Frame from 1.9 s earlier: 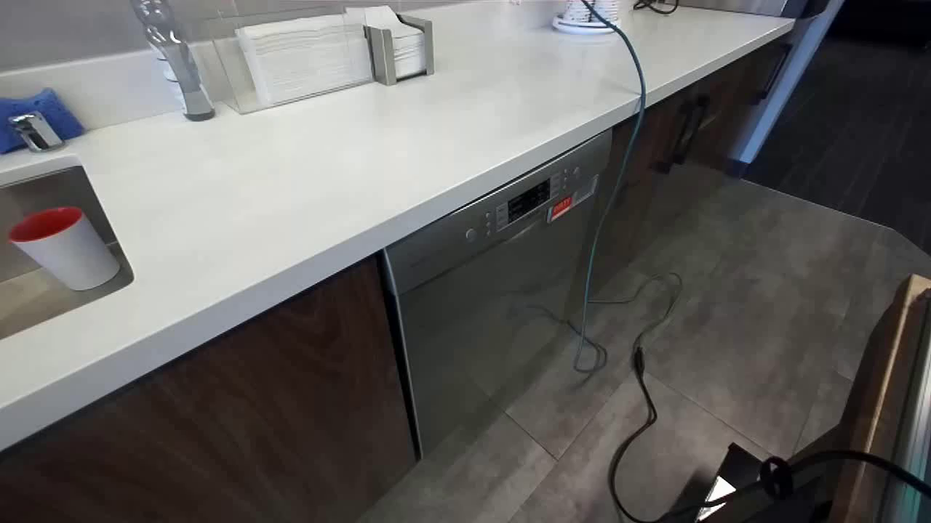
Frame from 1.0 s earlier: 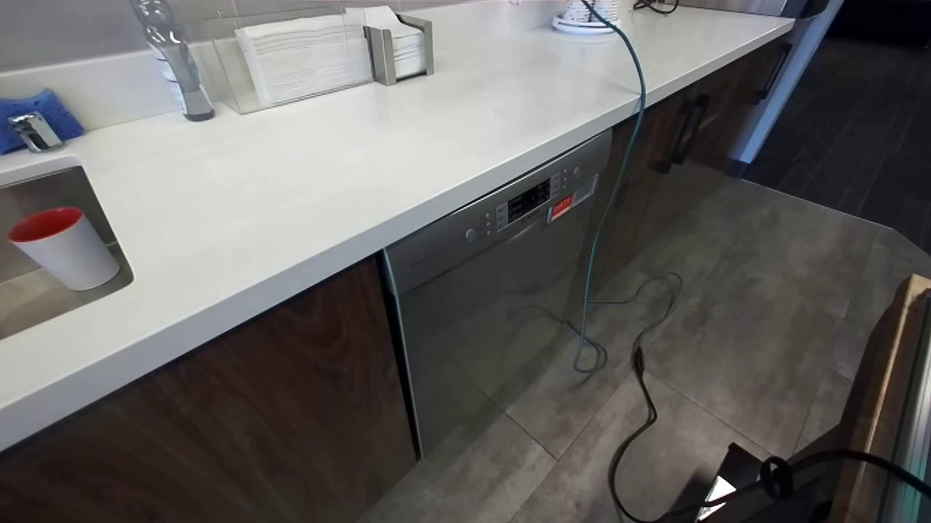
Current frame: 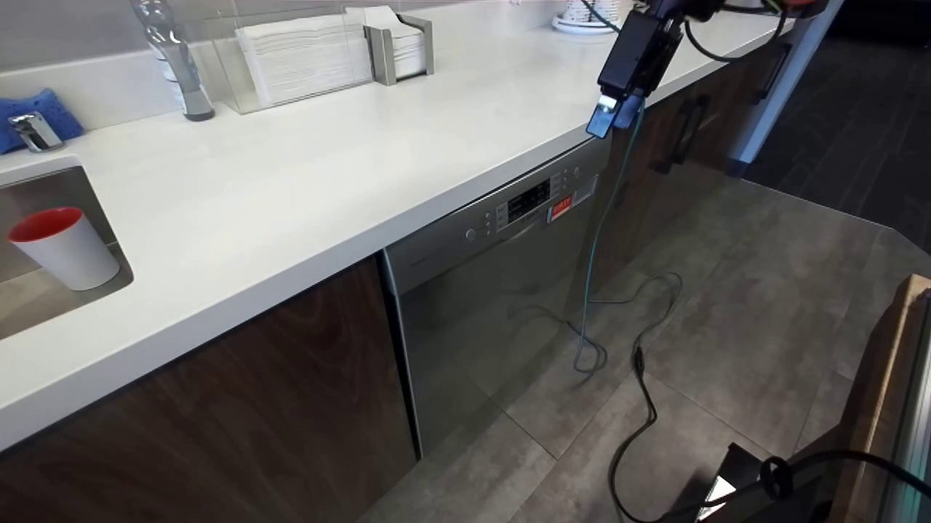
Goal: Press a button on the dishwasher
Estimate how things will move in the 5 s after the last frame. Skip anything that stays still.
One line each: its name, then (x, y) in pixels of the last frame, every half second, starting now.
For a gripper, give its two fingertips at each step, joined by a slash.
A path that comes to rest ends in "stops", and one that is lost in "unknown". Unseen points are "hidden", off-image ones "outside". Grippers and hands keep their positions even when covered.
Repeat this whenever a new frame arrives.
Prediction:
gripper: (619, 125)/(597, 133) (594, 147)/(567, 155) (583, 170)/(553, 178) (582, 173)/(551, 178) (579, 196)/(547, 199) (557, 209)/(524, 211) (531, 223)/(514, 223) (519, 219)/(518, 219) (514, 226)/(514, 226) (513, 222)/(513, 222) (506, 238)/(506, 238)

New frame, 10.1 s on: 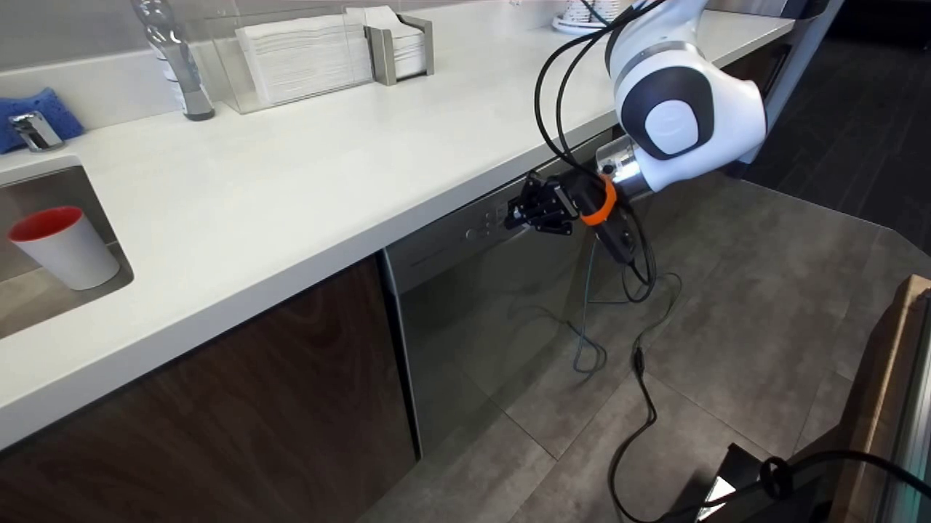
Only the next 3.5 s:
gripper: (507, 225)/(507, 225) (511, 220)/(511, 220) (530, 219)/(526, 215) (573, 245)/(545, 238) (603, 262)/(562, 266) (621, 274)/(585, 288) (639, 268)/(608, 287) (636, 248)/(607, 269)

